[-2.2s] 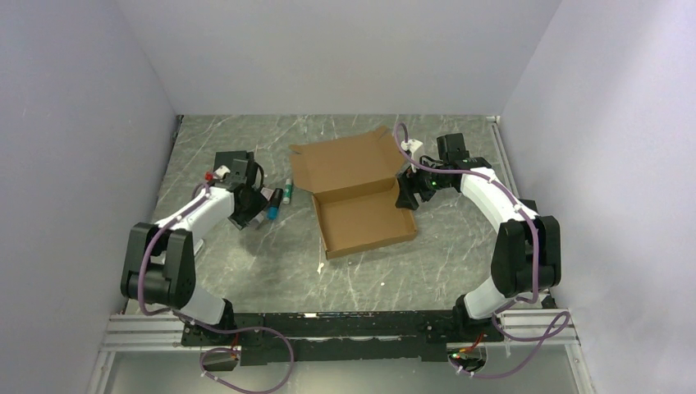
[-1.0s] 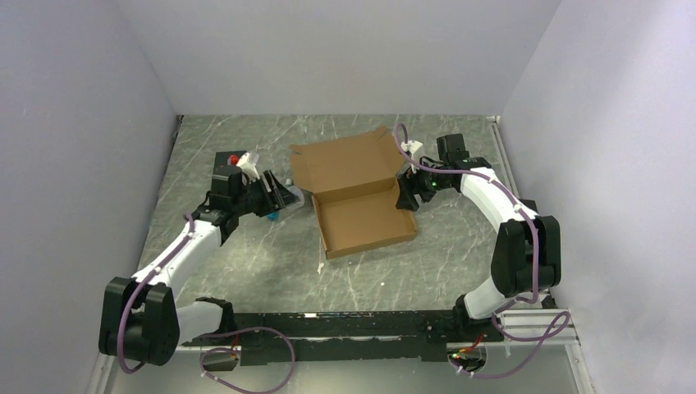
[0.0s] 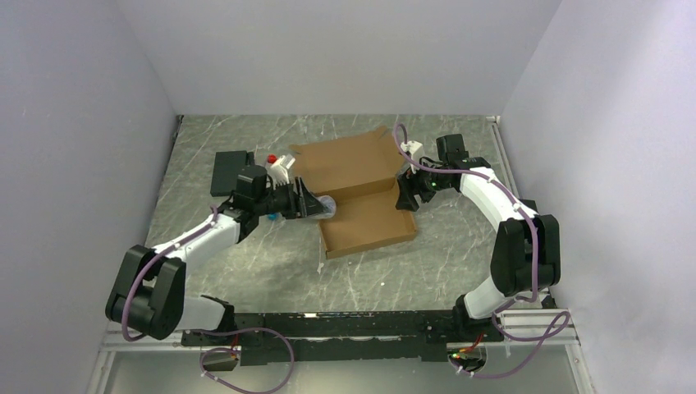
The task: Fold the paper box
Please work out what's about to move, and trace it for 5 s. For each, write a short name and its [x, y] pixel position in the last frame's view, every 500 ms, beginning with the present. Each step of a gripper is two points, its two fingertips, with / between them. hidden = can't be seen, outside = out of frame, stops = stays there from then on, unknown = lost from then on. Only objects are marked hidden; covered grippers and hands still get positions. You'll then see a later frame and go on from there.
small clear plastic jar: [325, 207] [344, 211] [358, 215] [355, 224] stops
robot's left gripper: [317, 210]/[327, 209] [335, 213]/[346, 213] [349, 216]/[363, 217] [339, 215]/[363, 220] [316, 206]/[343, 211] [278, 212]/[307, 210] [267, 214]/[296, 206] [263, 205]/[279, 205] [267, 208]/[278, 208] [267, 207]/[279, 206] [271, 216]/[276, 216]

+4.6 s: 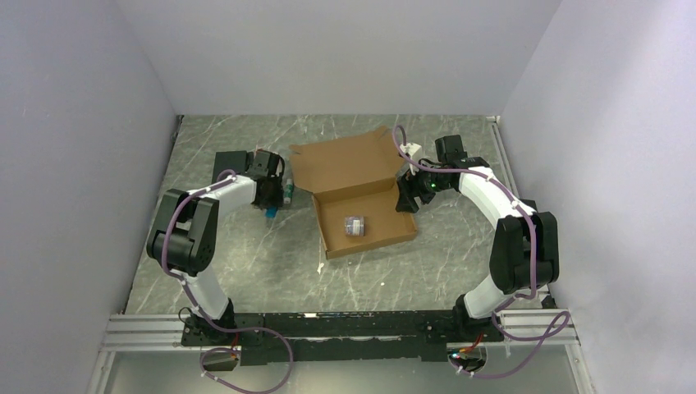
black and blue marker: [273, 202] [273, 214] [291, 203] [323, 203] [338, 218] stops
robot's left gripper: [269, 206]/[279, 206] [271, 217]/[276, 217] [285, 207]/[290, 207] [328, 206]/[332, 207] [321, 210]/[334, 216] [293, 188]/[318, 193] [265, 195]/[288, 193] [271, 197]/[288, 194] [278, 193]/[294, 191] [280, 196]/[289, 195] [279, 198]/[283, 197]

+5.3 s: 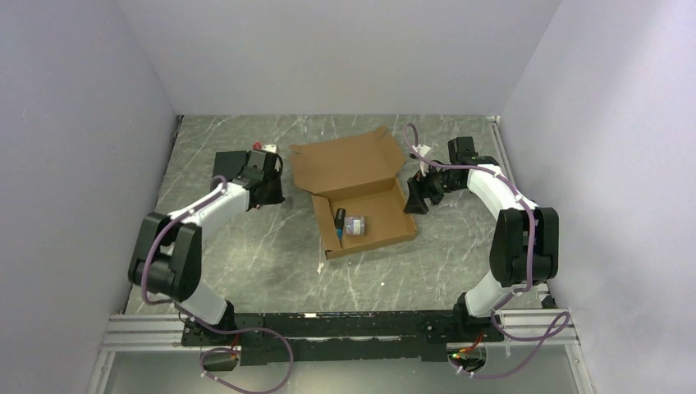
green and white glue stick: hidden [308, 188] [338, 191] [358, 198] [357, 201] [355, 198] [355, 209] [356, 220] [356, 215] [357, 208] [358, 204]
robot's left gripper: [275, 198]/[280, 198] [294, 195]/[298, 195] [337, 197]/[341, 199] [354, 201]/[360, 206] [324, 195]/[347, 206] [308, 216]/[327, 214] [315, 220]/[315, 220] [306, 221]/[317, 221] [305, 213]/[321, 214] [269, 198]/[293, 198] [248, 204]/[272, 199]

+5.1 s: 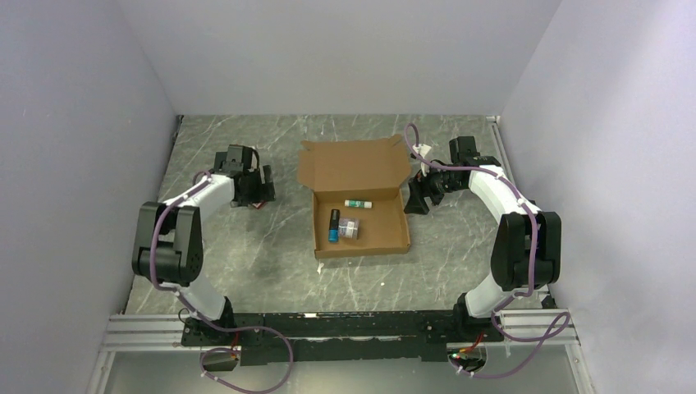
small red and white box: [259, 200] [259, 200] [259, 199] [271, 201] [269, 214] [288, 199] [334, 202] [366, 212] [380, 223] [377, 233] [375, 237]
robot's left gripper: [249, 204]/[273, 199] [246, 201]/[270, 199] [250, 197]/[271, 196] [268, 201]/[279, 201] [265, 215]/[276, 214] [275, 205]/[285, 204] [325, 212]/[333, 214] [364, 219]/[372, 222] [365, 221]/[379, 227] [346, 208]/[364, 216] [279, 183]/[303, 177]

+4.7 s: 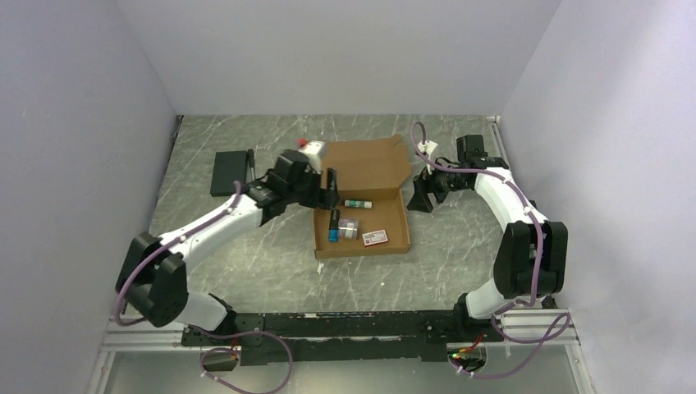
green and white glue stick: [358, 204] [358, 204] [358, 204] [358, 204] [358, 204] [358, 204] [359, 204] [356, 209] [355, 216] [354, 221] [359, 222]
small red and white box: [375, 237] [375, 237] [375, 237] [375, 237] [375, 237] [375, 237] [375, 237] [370, 244] [367, 251] [367, 251] [376, 244]
robot's left gripper: [316, 194]/[339, 198] [282, 175]/[300, 165] [293, 168]/[303, 154] [296, 170]/[305, 156] [306, 167]/[312, 156] [312, 164]/[312, 164] [311, 158]/[311, 158] [311, 154]/[311, 154] [313, 156]/[313, 156] [311, 155]/[313, 155] [290, 152]/[301, 151]
robot's right gripper: [408, 207]/[418, 192] [409, 205]/[420, 191] [409, 205]/[420, 191] [409, 206]/[420, 191] [409, 206]/[420, 191] [409, 205]/[419, 191] [420, 191]/[435, 178] [415, 163]/[431, 155] [402, 148]/[413, 145] [410, 145]/[410, 145] [410, 134]/[410, 134]

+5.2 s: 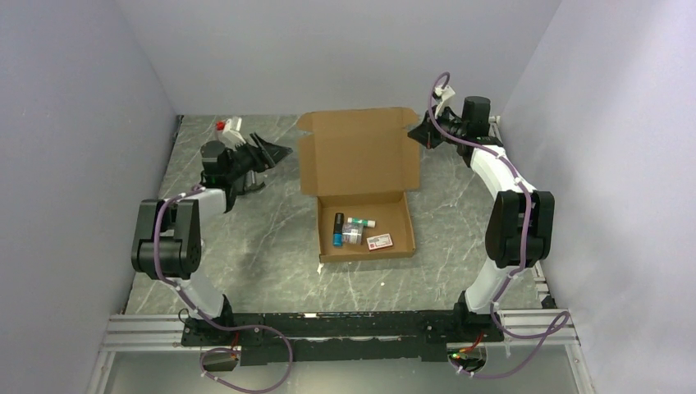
small clear plastic jar: [352, 233] [352, 233] [352, 234] [349, 236] [348, 235] [348, 236] [347, 235] [346, 235] [346, 233] [346, 219] [344, 217]
black and blue marker: [338, 230] [338, 230] [337, 231] [335, 232] [334, 232] [334, 233] [332, 233] [331, 233] [331, 230] [330, 217] [329, 215]
green and white glue stick: [361, 222] [361, 221] [360, 226] [359, 221] [359, 220] [358, 218] [356, 217] [354, 217] [353, 214] [352, 207] [352, 203]
small red and white box: [380, 242] [380, 242] [380, 242] [376, 244] [375, 244] [375, 244] [374, 242] [373, 240] [373, 237] [372, 225] [370, 224]
robot's left gripper: [280, 153]/[290, 149] [281, 163]/[290, 161] [301, 175]/[310, 175] [304, 180]/[314, 181] [305, 185]/[315, 186] [306, 184]/[315, 186] [306, 186]/[315, 188] [305, 187]/[315, 190] [308, 172]/[318, 175] [310, 150]/[320, 153] [309, 161]/[320, 163]
robot's right gripper: [409, 133]/[409, 133] [412, 139]/[412, 139] [413, 145]/[413, 145] [410, 152]/[411, 151] [405, 168]/[410, 163] [404, 173]/[408, 169] [403, 170]/[404, 169] [402, 165]/[402, 165] [397, 150]/[398, 149] [396, 133]/[396, 133] [399, 141]/[399, 141]

